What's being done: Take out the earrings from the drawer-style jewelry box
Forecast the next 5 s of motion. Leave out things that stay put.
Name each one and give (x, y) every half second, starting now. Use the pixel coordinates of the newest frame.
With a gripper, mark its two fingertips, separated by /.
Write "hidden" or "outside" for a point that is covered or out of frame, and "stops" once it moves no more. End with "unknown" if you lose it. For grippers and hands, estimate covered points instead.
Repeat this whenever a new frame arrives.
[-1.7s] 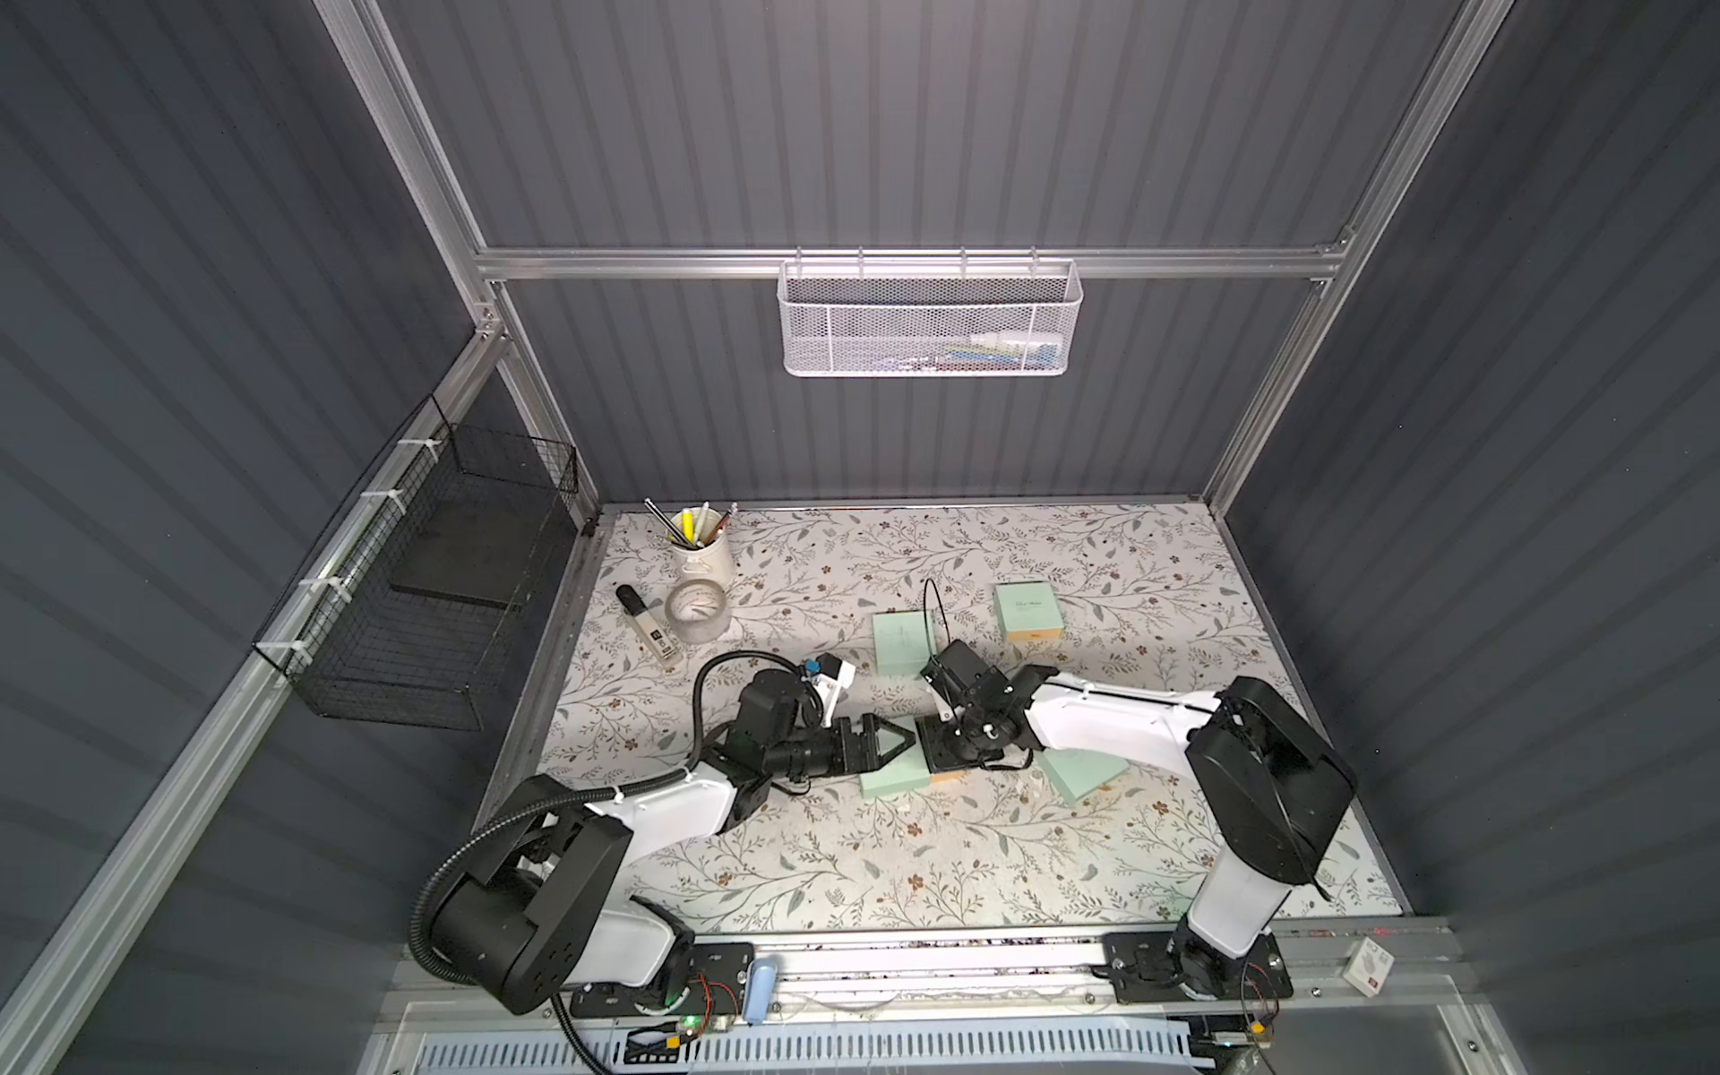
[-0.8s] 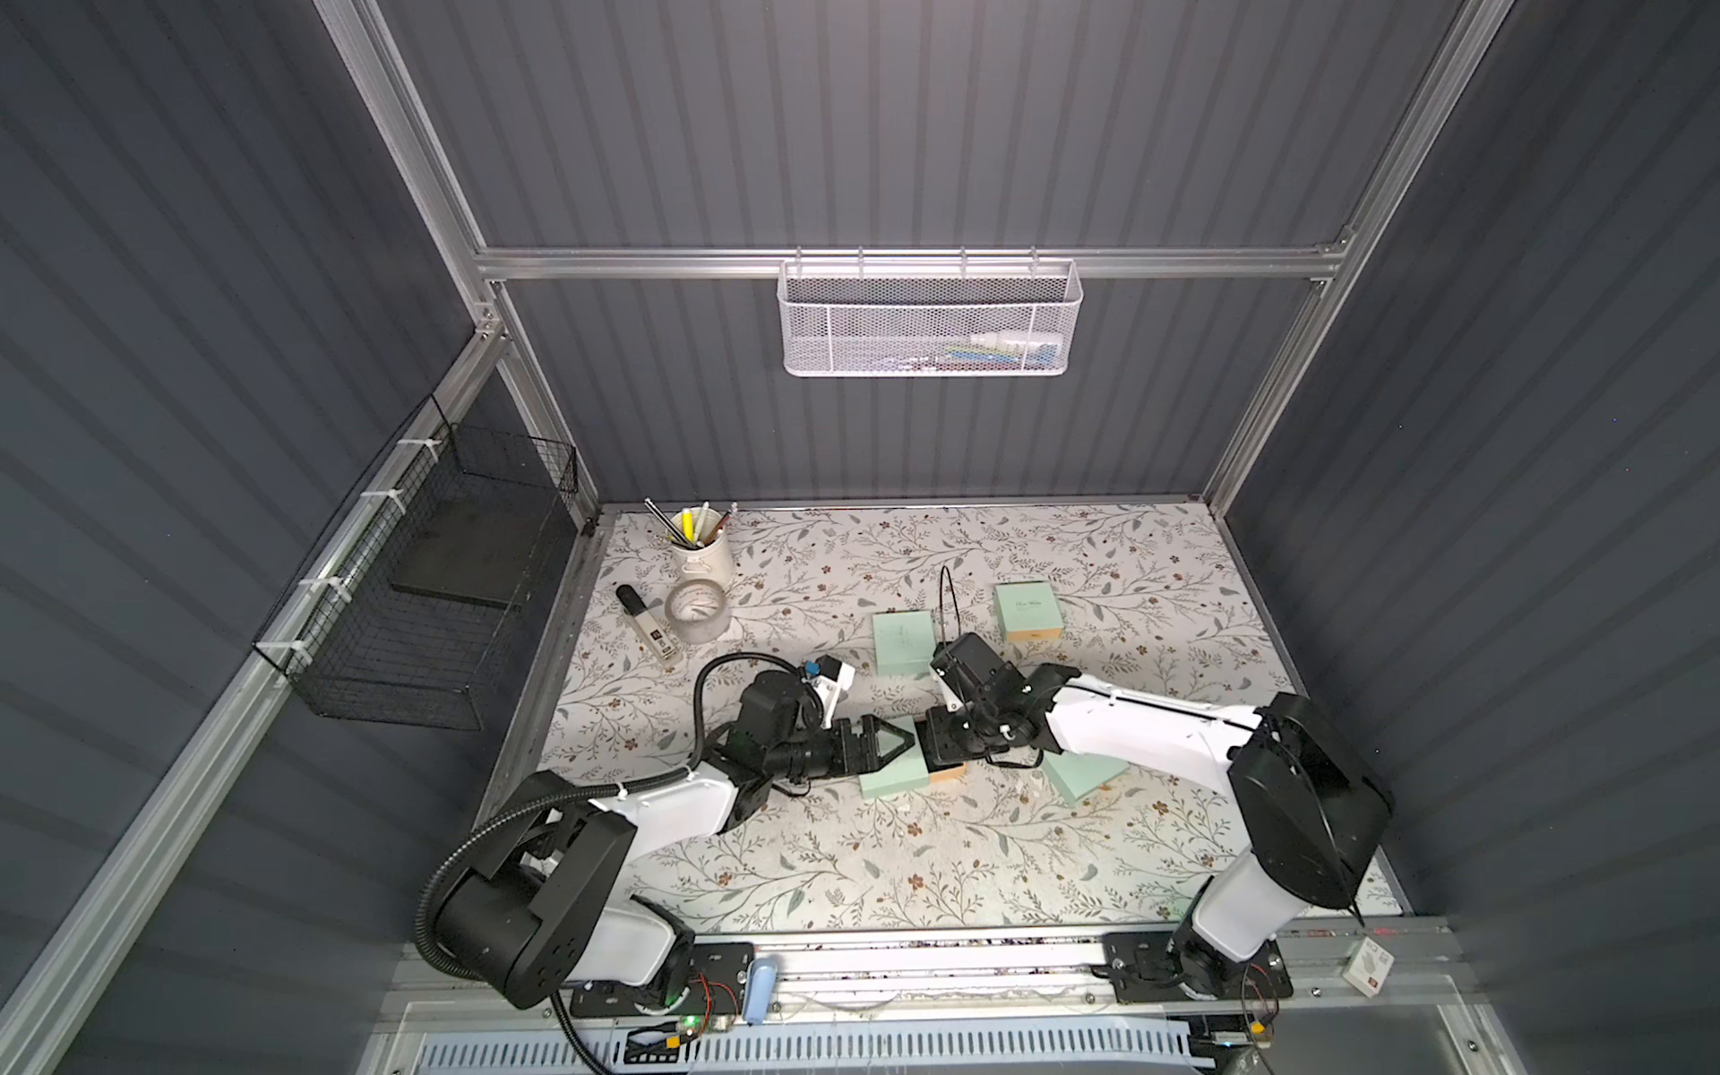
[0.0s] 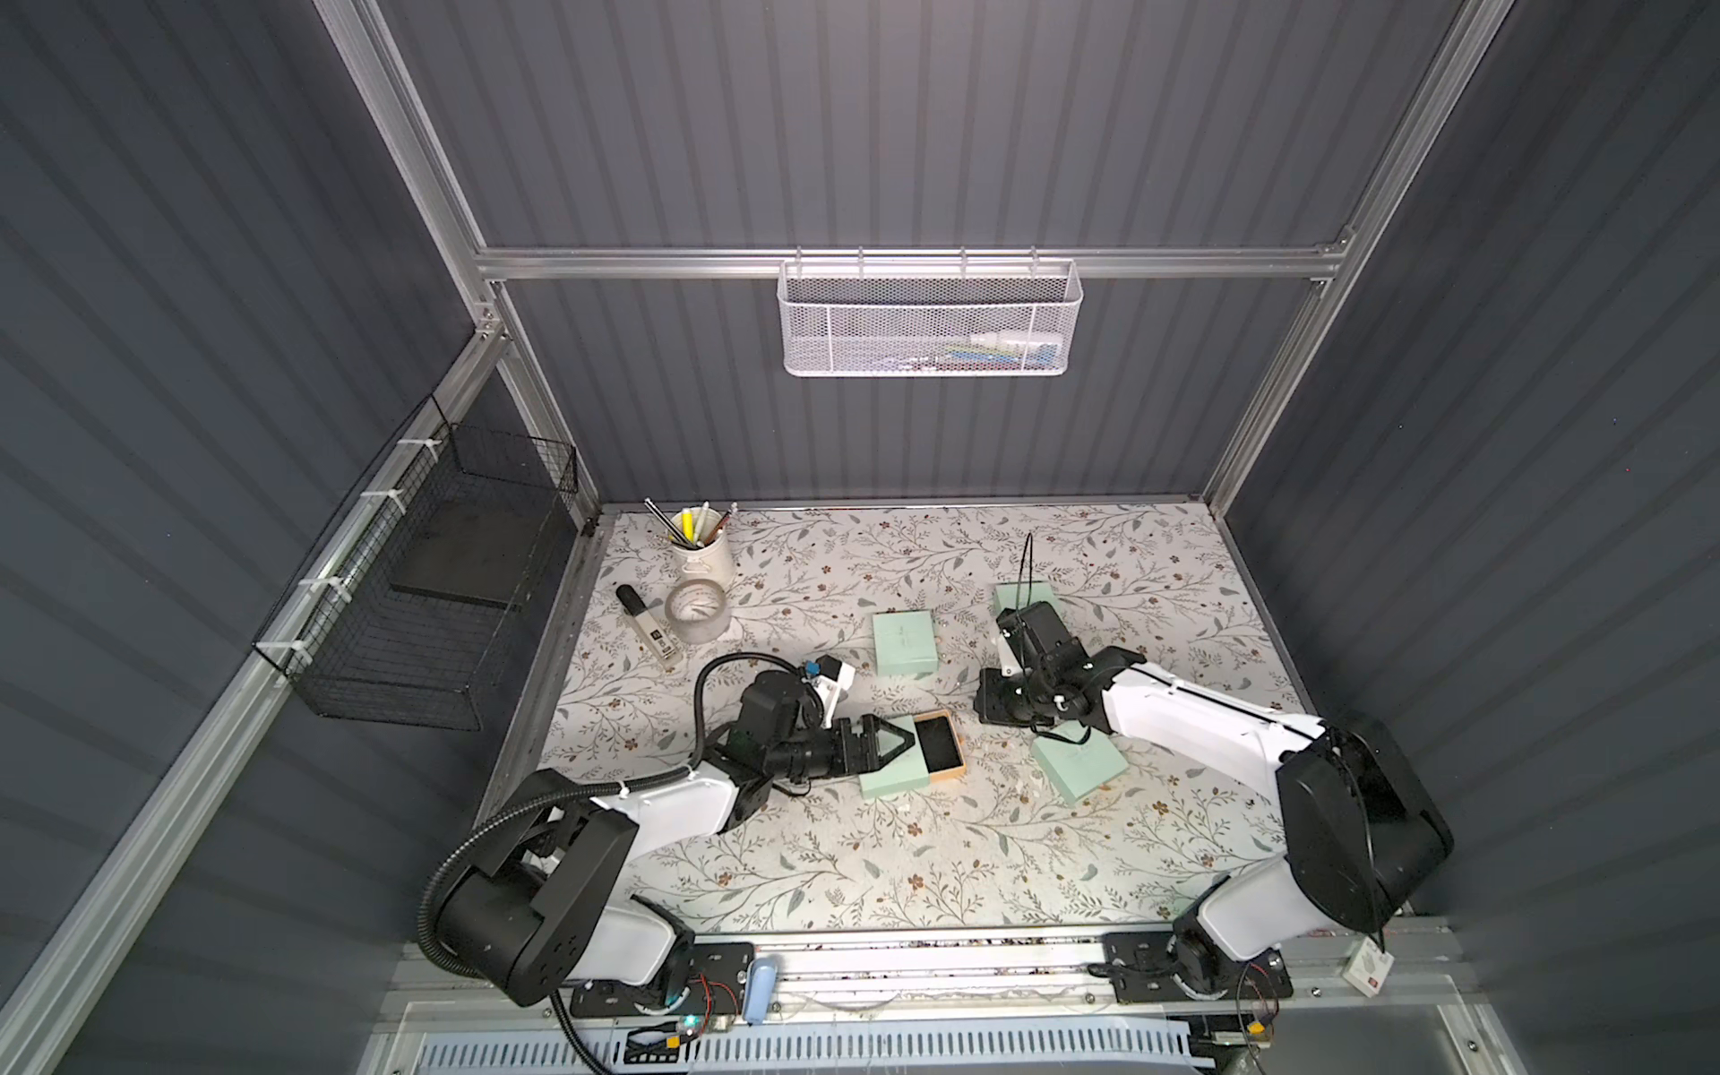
right gripper: (978, 699)/(978, 704) (973, 700)/(973, 705) (967, 701)/(967, 706) (962, 701)/(962, 707) (959, 697)/(959, 707) (961, 685)/(961, 695) (969, 714)/(969, 721) (963, 740)/(963, 745) (950, 736)/(950, 742) (939, 735)/(939, 741) (934, 735)/(934, 741)

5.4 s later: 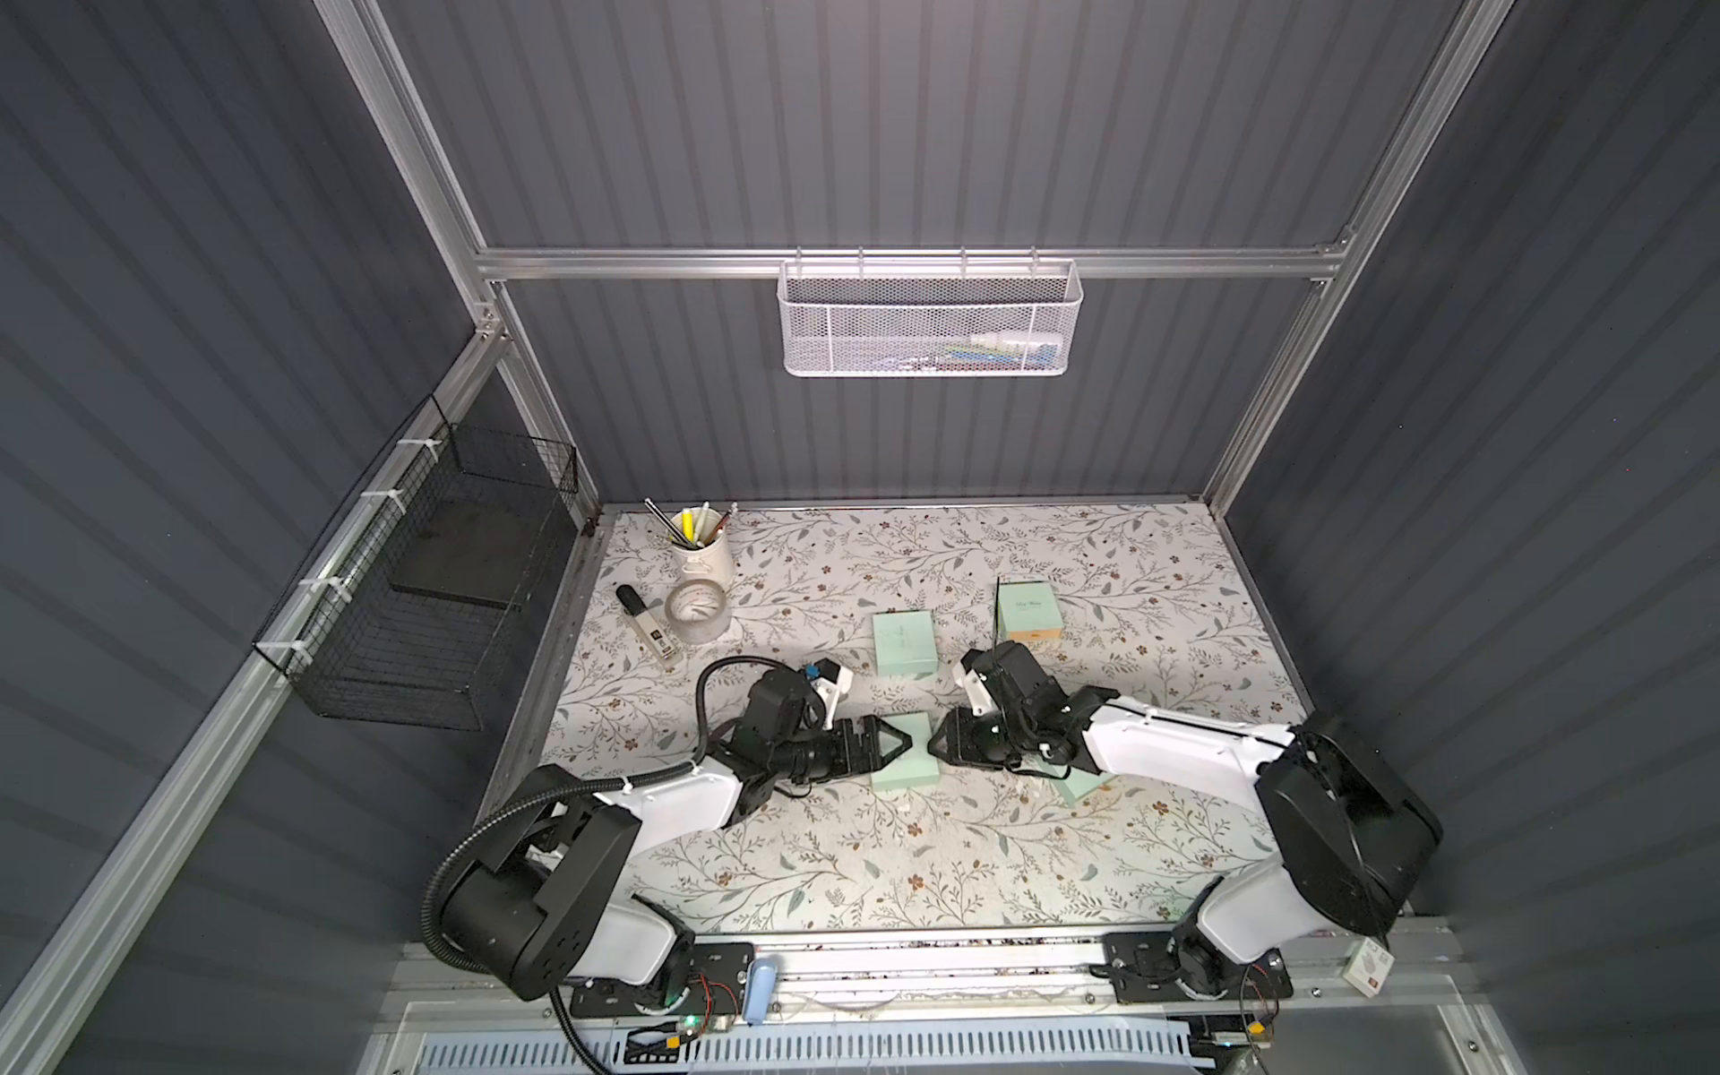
mint green drawer-style jewelry box: (903, 750) (906, 750) (914, 742) (918, 726) stops
mint green drawer-style jewelry box: (1078, 758) (1078, 758) (1078, 758) (1078, 758) (1078, 758) (1078, 758) (1078, 758) (1078, 758) (1078, 758) (1052, 765) (1037, 771)
left gripper: (911, 739)/(911, 744) (914, 739)/(914, 744) (922, 728)/(922, 734) (927, 714)/(927, 720) (930, 704)/(930, 709) (928, 700)/(928, 705) (922, 693)/(922, 699) (922, 697)/(922, 703) (943, 722)/(943, 728) stops
right gripper: (927, 742)/(927, 747) (916, 744)/(916, 750) (924, 728)/(924, 734) (930, 713)/(930, 718) (932, 704)/(932, 709) (930, 701)/(930, 707) (930, 701)/(930, 707) (973, 677)/(972, 683) (1054, 696)/(1051, 704) (1022, 708)/(1022, 716) (1014, 709)/(1014, 718)

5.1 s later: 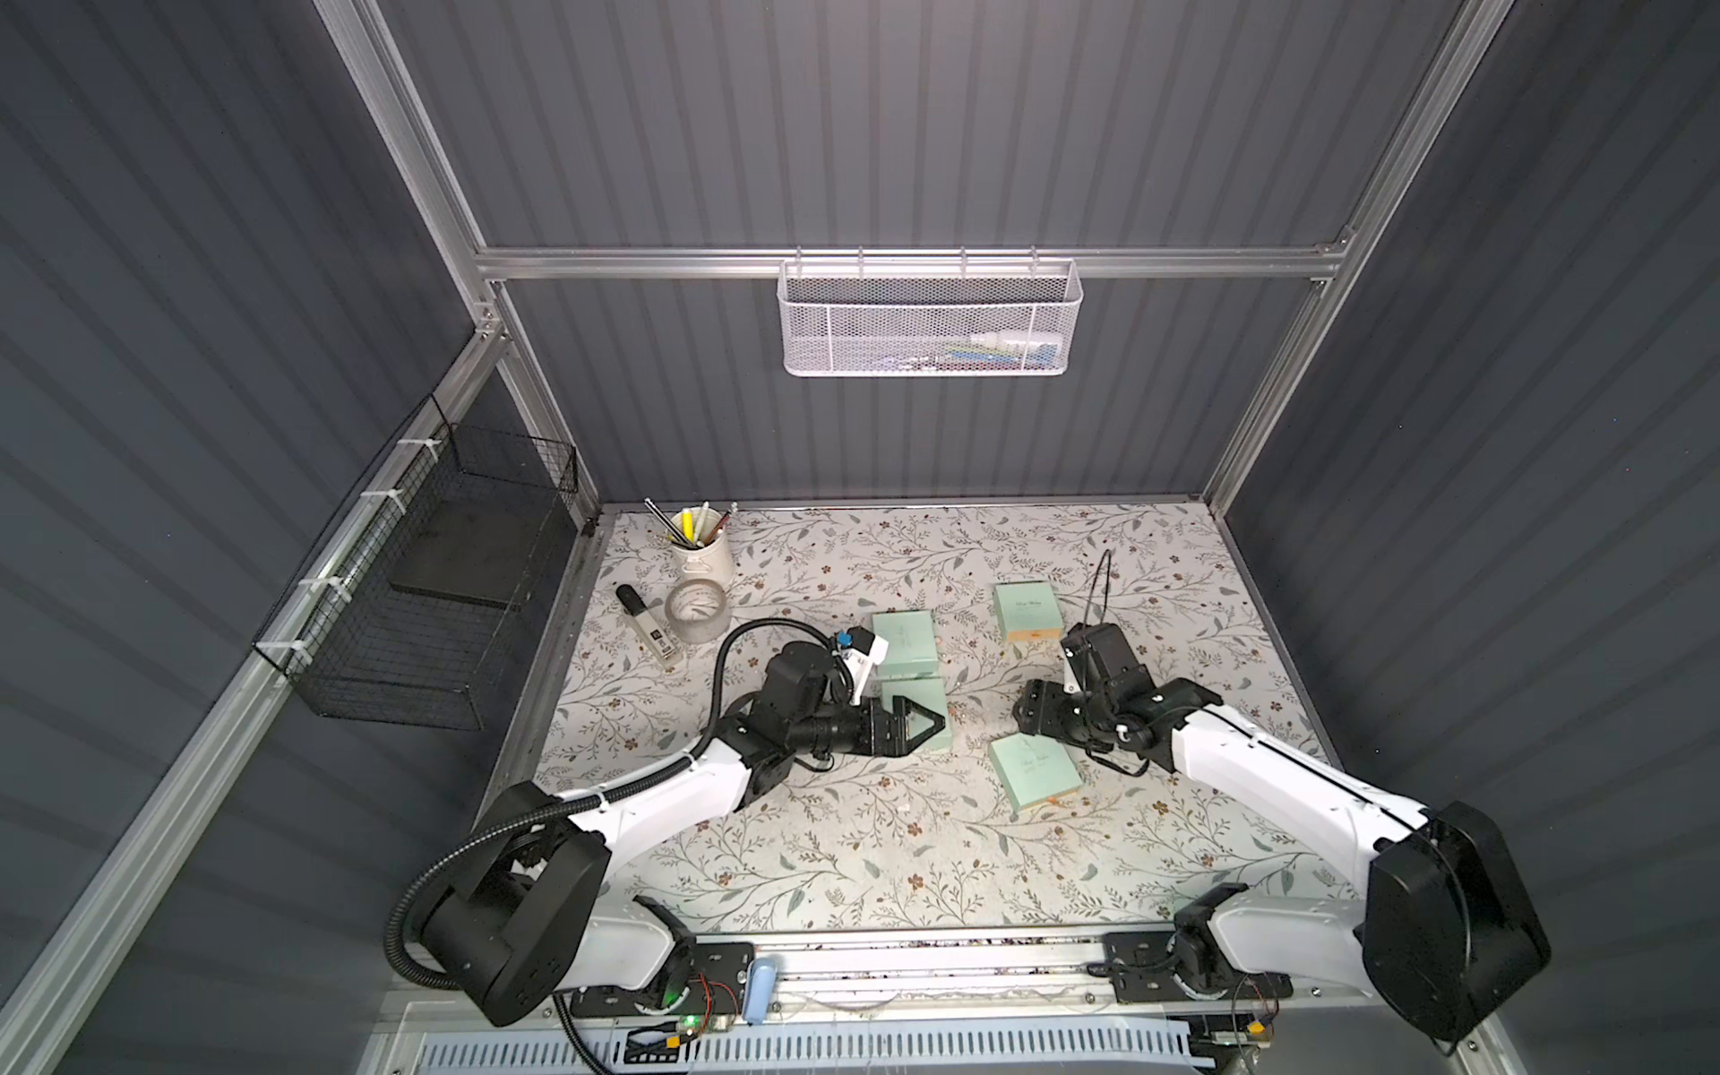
mint green drawer-style jewelry box: (1035, 771) (1035, 771) (1047, 779) (1067, 789) (1067, 785) (1062, 782) (1019, 795) (964, 809) (928, 809) stops
left gripper: (946, 720)/(946, 726) (942, 727)/(942, 732) (941, 731)/(941, 736) (970, 749)/(970, 755) (1059, 804)/(1056, 809) (1075, 798)/(1072, 804) (1032, 825)/(1029, 830) (985, 837)/(982, 842) (954, 826)/(952, 831) (954, 804)/(954, 809) (970, 811)/(970, 817)
right gripper: (1013, 709)/(1013, 718) (994, 716)/(994, 722) (995, 739)/(995, 744) (1029, 761)/(1029, 766) (1078, 761)/(1078, 766) (1067, 755)/(1067, 761) (1016, 777)/(1016, 782) (968, 793)/(968, 798) (948, 791)/(948, 796) (963, 784)/(963, 789) (966, 803)/(966, 809)

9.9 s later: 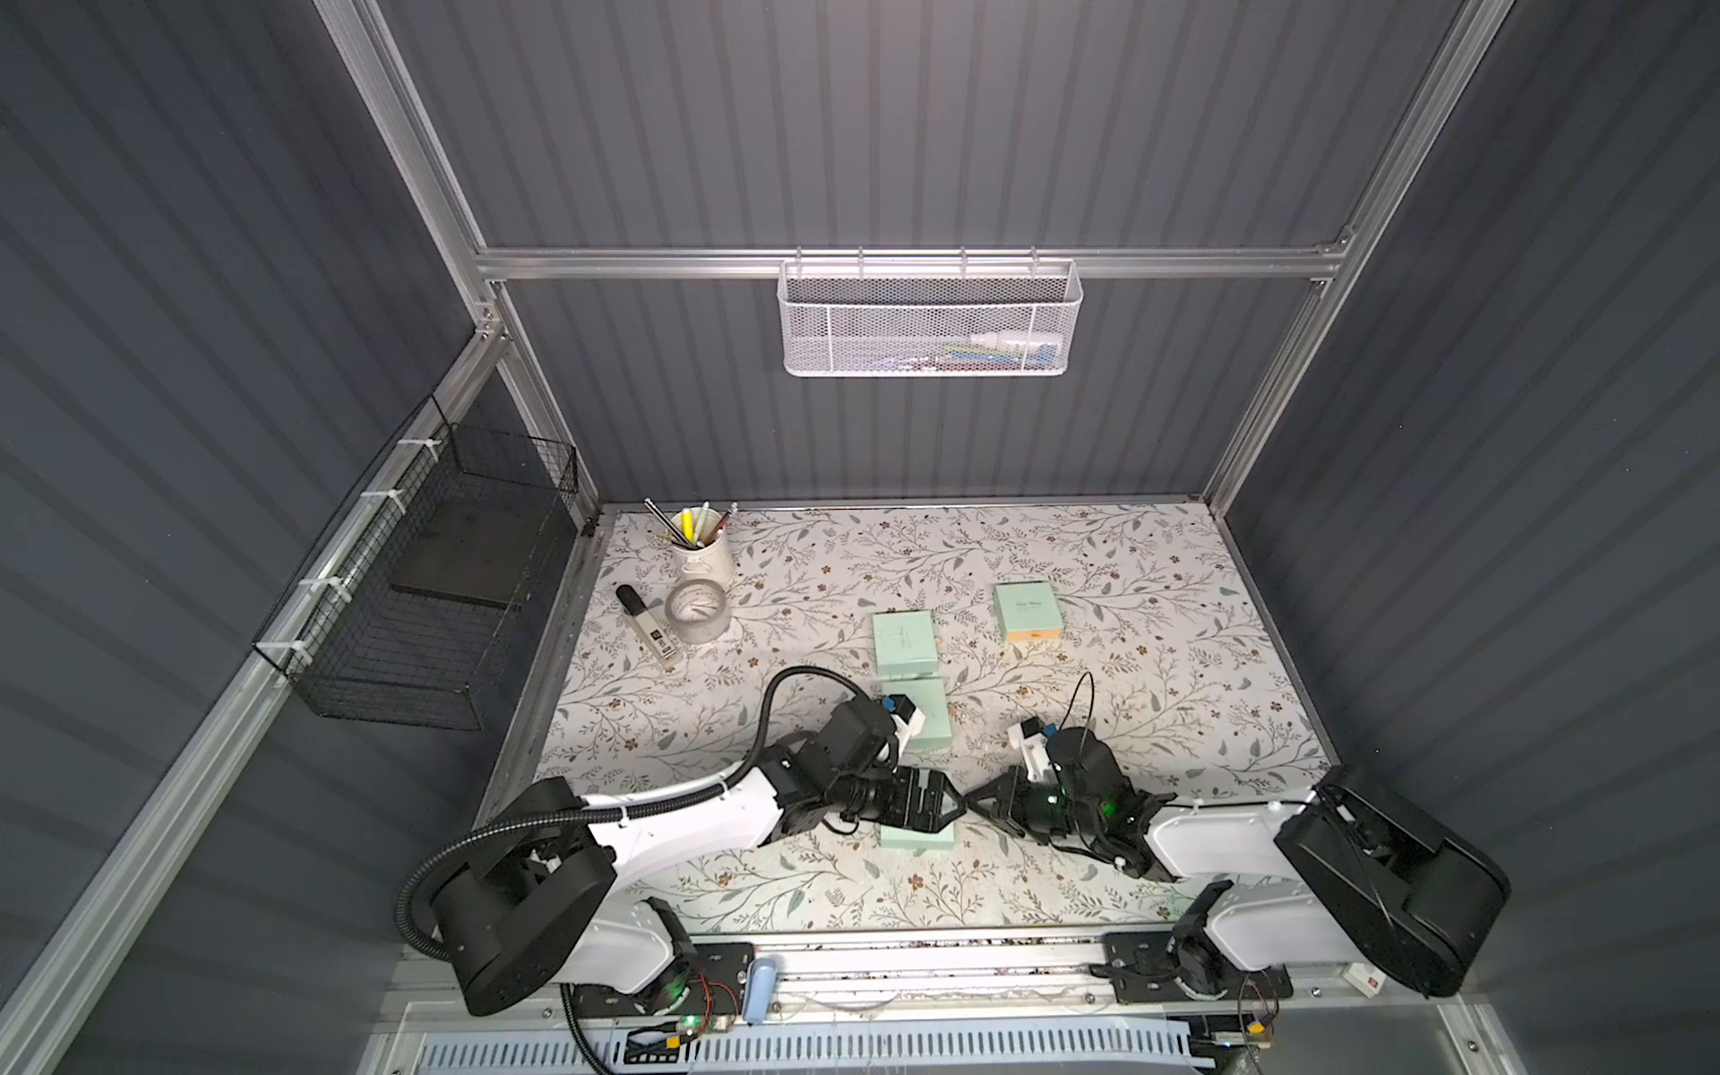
small stud earring: hidden hidden hidden hidden hidden hidden hidden (973, 790) (974, 791) (965, 787) (935, 785)
left gripper: (967, 804)/(967, 809) (966, 804)/(966, 809) (965, 804)/(965, 809) (965, 803)/(965, 808) (965, 801)/(965, 806) (967, 801)/(967, 806) (967, 801)/(967, 806) (970, 801)/(970, 806) (964, 801)/(964, 806) (954, 801)/(954, 806) (933, 801)/(933, 806)
right gripper: (962, 795)/(962, 801) (958, 797)/(958, 802) (954, 798)/(954, 804) (955, 801)/(955, 806) (960, 801)/(960, 804) (964, 801)/(964, 804) (973, 794)/(973, 797) (993, 789)/(993, 791) (999, 796)/(999, 799) (992, 790)/(992, 793) (978, 782)/(978, 787)

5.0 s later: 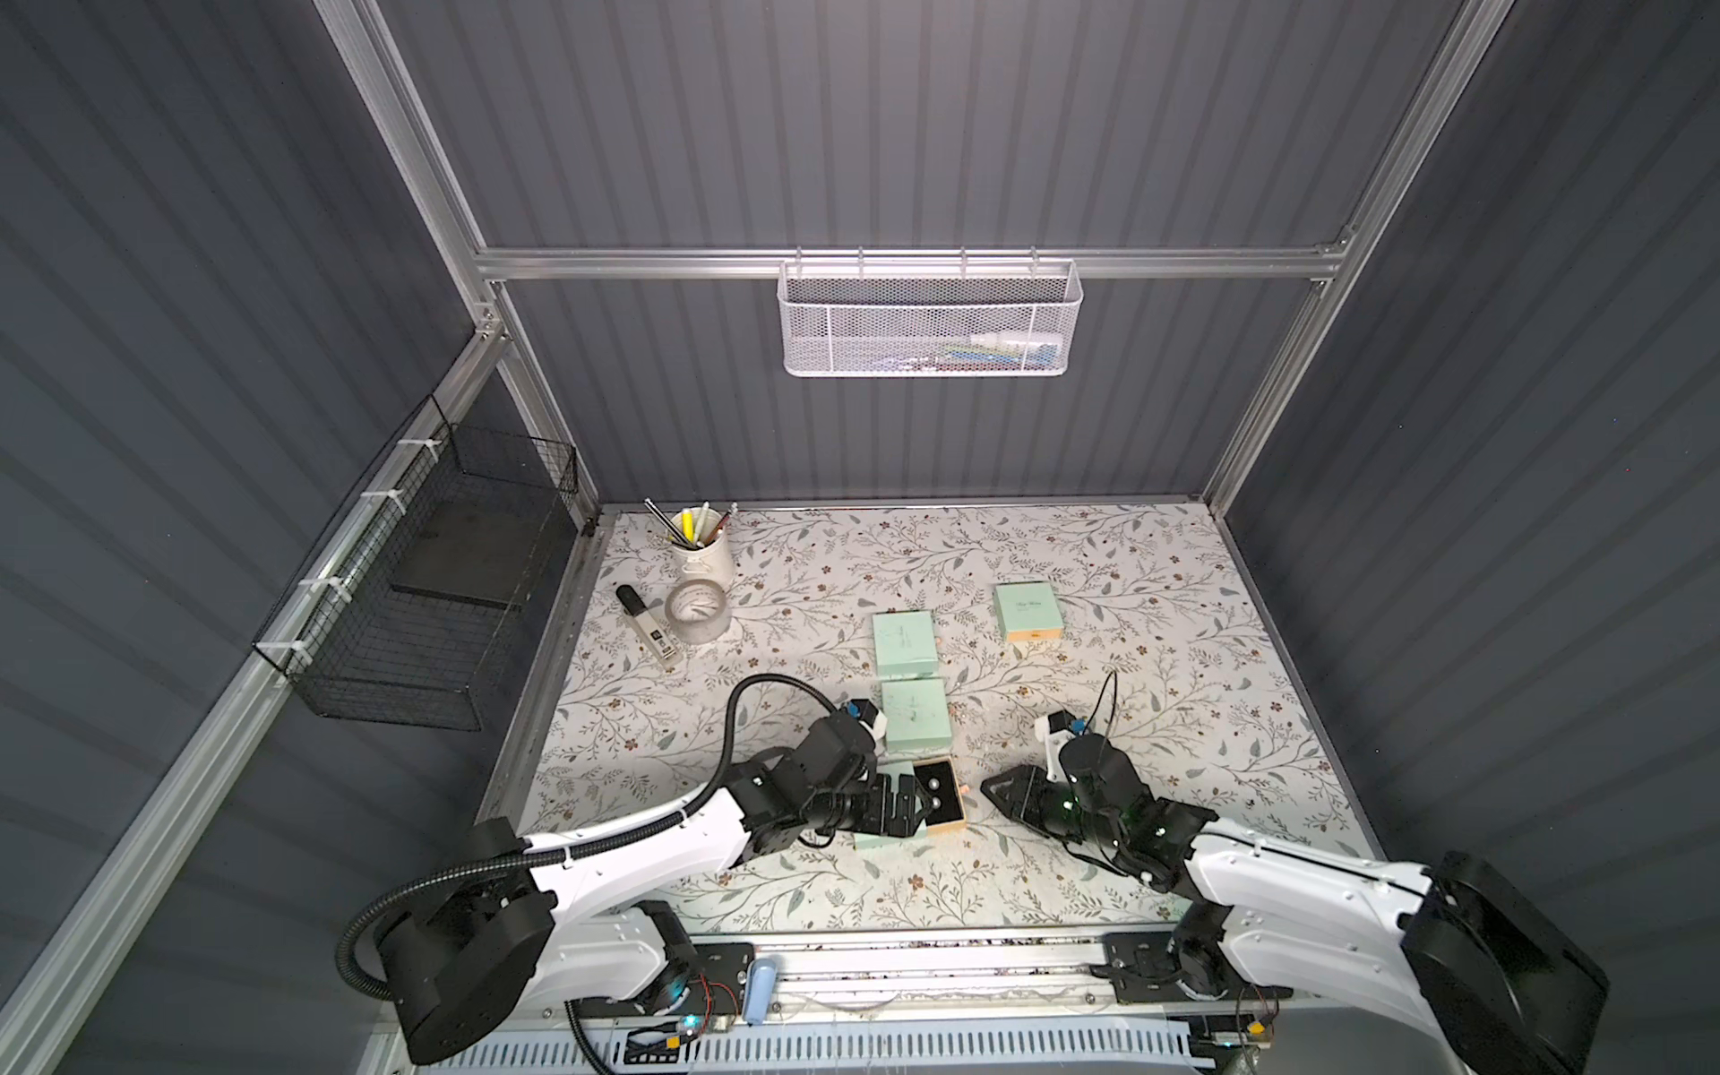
left gripper: (933, 801)/(933, 806) (914, 787)/(914, 793) (884, 787)/(884, 793) (881, 787)/(881, 793) (884, 787)/(884, 793) (886, 786)/(886, 792) (889, 785)/(889, 791) (891, 785)/(891, 790) (896, 785)/(896, 790) (903, 785)/(903, 790) (924, 785)/(924, 790)
right gripper: (978, 782)/(978, 787) (938, 771)/(938, 779) (922, 774)/(922, 782) (919, 774)/(919, 782) (919, 777)/(919, 785) (920, 778)/(920, 785) (921, 779)/(921, 785) (925, 779)/(925, 785) (934, 772)/(934, 778) (962, 746)/(962, 751) (976, 755)/(976, 761)

